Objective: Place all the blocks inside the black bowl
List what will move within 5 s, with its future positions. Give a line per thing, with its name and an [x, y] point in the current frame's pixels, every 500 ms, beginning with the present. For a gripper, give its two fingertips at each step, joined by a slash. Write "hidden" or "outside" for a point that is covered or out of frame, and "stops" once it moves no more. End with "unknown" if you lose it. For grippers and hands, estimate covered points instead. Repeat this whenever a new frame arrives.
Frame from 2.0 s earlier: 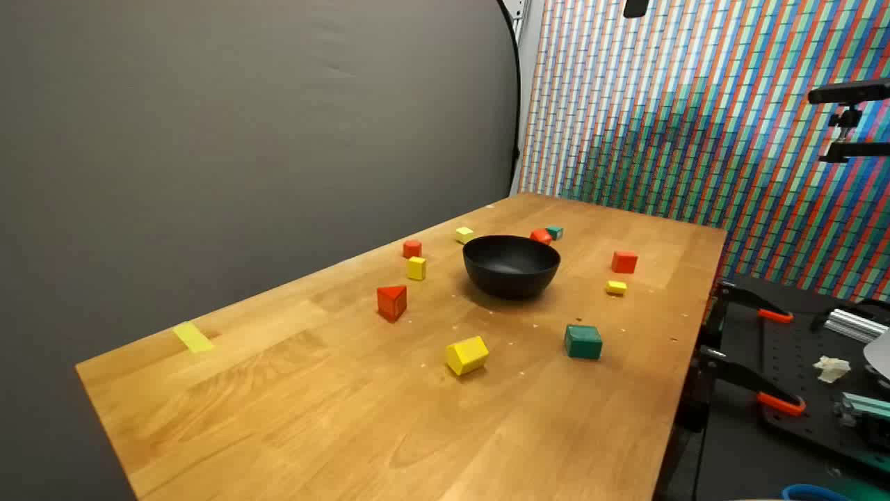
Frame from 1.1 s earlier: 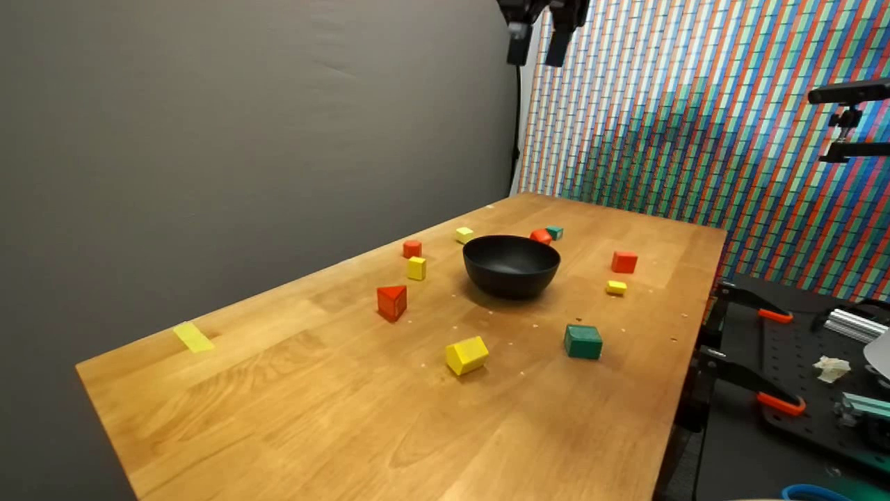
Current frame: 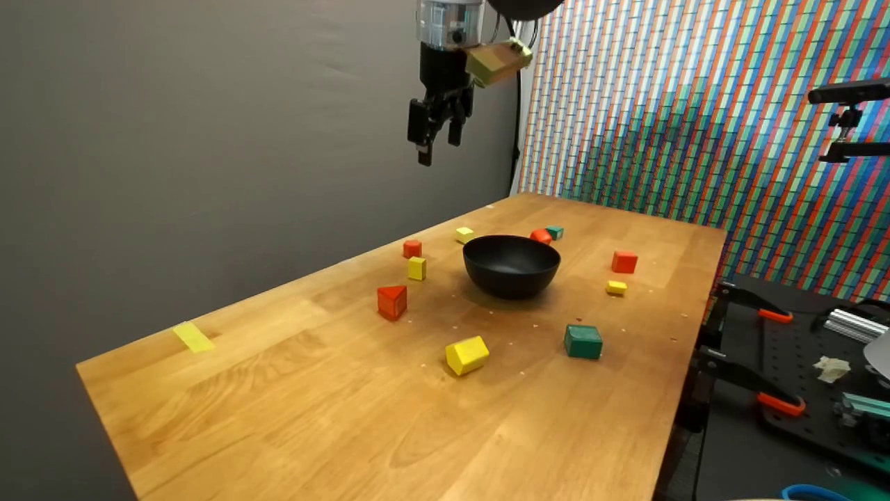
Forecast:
small red block: [412, 249] [412, 249] [412, 249] [410, 236] [409, 220] [408, 204] [467, 224] [531, 246] [510, 277] stops
gripper: [452, 145]/[426, 164] [433, 210]/[407, 225] [425, 226]/[400, 241] [424, 234]/[400, 249] [422, 252]/[408, 259] [415, 213]/[402, 218] [484, 204]/[470, 210] [548, 247]/[531, 256] [517, 205]/[480, 222] [466, 207]/[433, 225] [455, 221]/[433, 241]

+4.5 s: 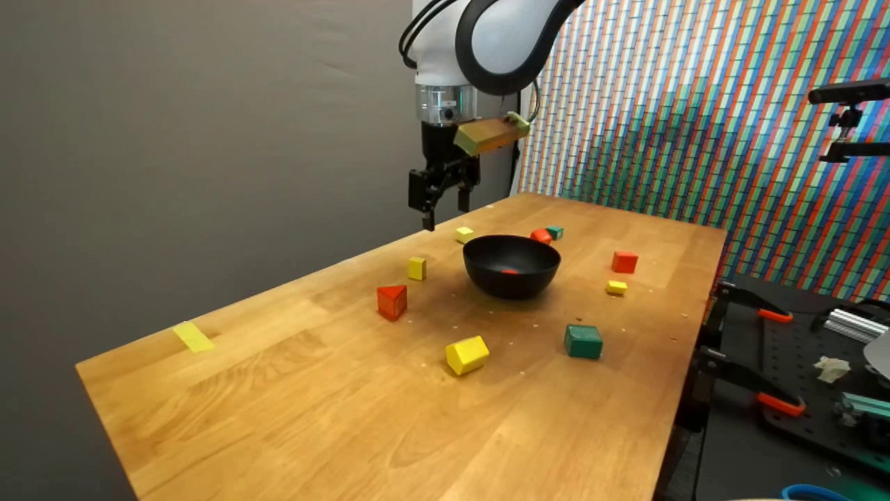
small yellow block: [416, 269] [416, 269] [416, 269] [416, 266] [413, 262] [408, 260] [406, 260] [408, 259] stops
gripper: [463, 210]/[431, 228] [455, 221]/[433, 242] [454, 238]/[430, 262] [441, 263]/[423, 280] [427, 265]/[424, 267] [428, 251]/[416, 261] [430, 237]/[402, 260] [429, 254]/[411, 268] [423, 262]/[421, 263] [418, 247]/[403, 257] [416, 236]/[387, 251]

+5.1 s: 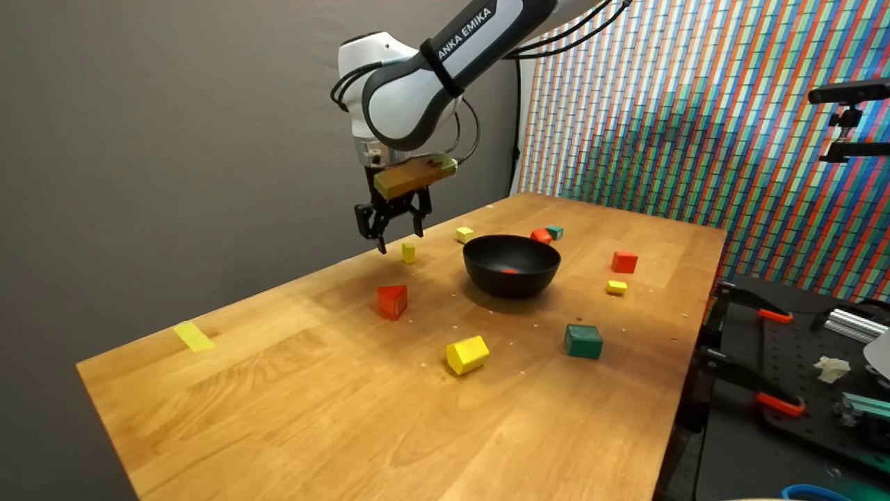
small yellow block: [407, 253] [407, 253] [407, 253] [407, 254] [407, 255] [412, 245] [495, 218] [529, 273] [520, 273] stops
gripper: [418, 236]/[386, 251] [436, 242]/[403, 251] [420, 254]/[407, 256] [420, 253]/[389, 257] [413, 257]/[392, 260] [410, 248]/[400, 250] [495, 227]/[486, 232] [530, 249]/[508, 260] [485, 214]/[444, 223] [449, 217]/[410, 228] [416, 263]/[382, 281]

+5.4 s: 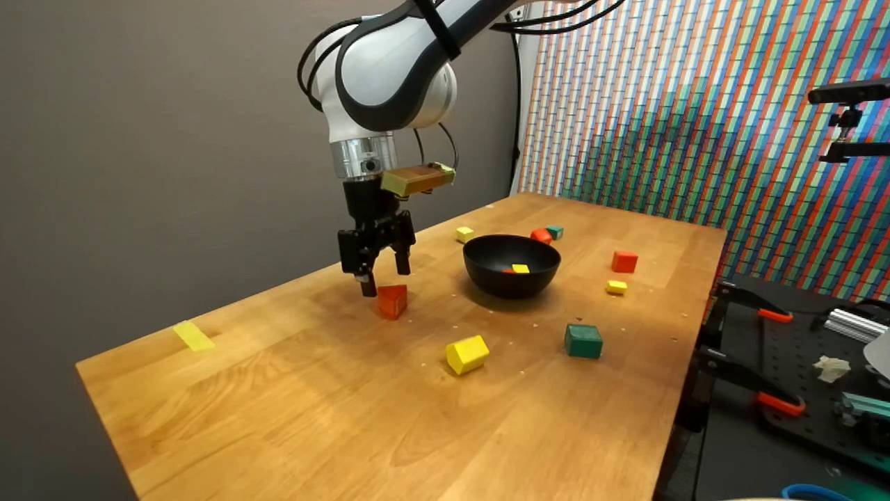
red triangular block: [392, 302] [392, 301] [396, 258] [455, 223] [506, 246] [507, 254] [508, 262] [508, 262] [508, 262] hidden hidden
yellow pentagonal block: [467, 355] [467, 355] [467, 355] [467, 355] [467, 355] [467, 355] [467, 355] [467, 355] [466, 355] [462, 357] [474, 338]
gripper: [404, 274]/[373, 295] [412, 303]/[398, 315] [411, 267]/[398, 278] [476, 217]/[460, 227] [530, 254]/[511, 266] [521, 218]/[489, 238] [511, 151]/[473, 166] [503, 179]/[467, 196] [488, 292]/[445, 316] [491, 355]/[448, 379] [460, 358]/[436, 369]

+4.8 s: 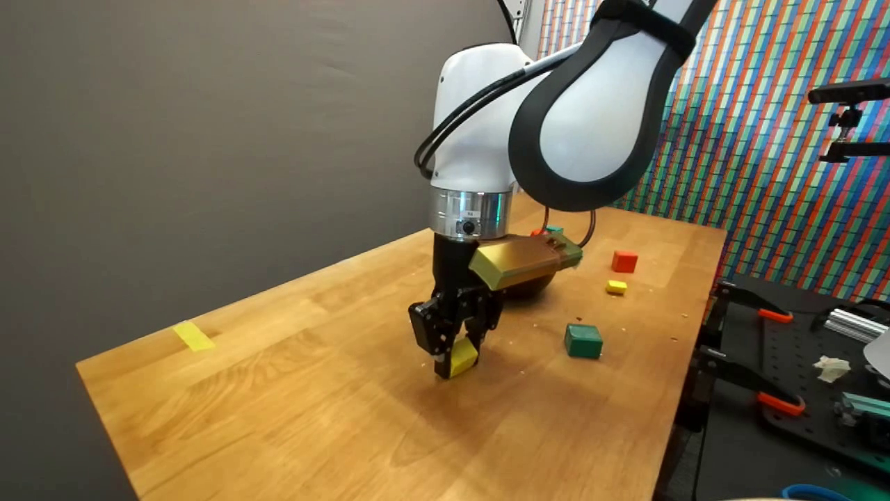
yellow pentagonal block: [459, 358] [497, 309] [536, 260] [546, 247] [534, 261] [527, 276] [527, 276] hidden hidden [527, 276] [527, 276]
large green block: [583, 341] [583, 341] [583, 341] [583, 341] [583, 341] [583, 341] [583, 341] [583, 341] [573, 343] [562, 346] [554, 343]
gripper: [470, 361]/[442, 375] [480, 329]/[457, 339] [545, 264]/[521, 270] [556, 253]/[532, 257] [535, 245]/[505, 250] [537, 245]/[490, 255] [549, 253]/[501, 266] [562, 276]/[513, 288] [595, 355]/[540, 354] [569, 364]/[538, 360] [560, 325]/[531, 318]

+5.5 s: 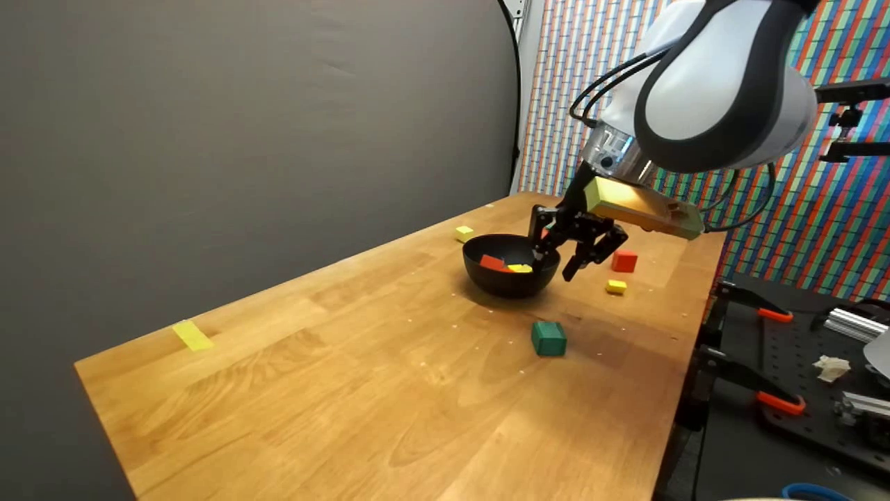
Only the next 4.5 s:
gripper: [562, 279]/[535, 273] [576, 287]/[525, 280] [569, 317]/[514, 315] [546, 347]/[514, 350] [544, 347]/[514, 350] [547, 322]/[517, 322] [570, 302]/[525, 302] [563, 309]/[513, 320] [556, 335]/[525, 347] [554, 338]/[532, 347]

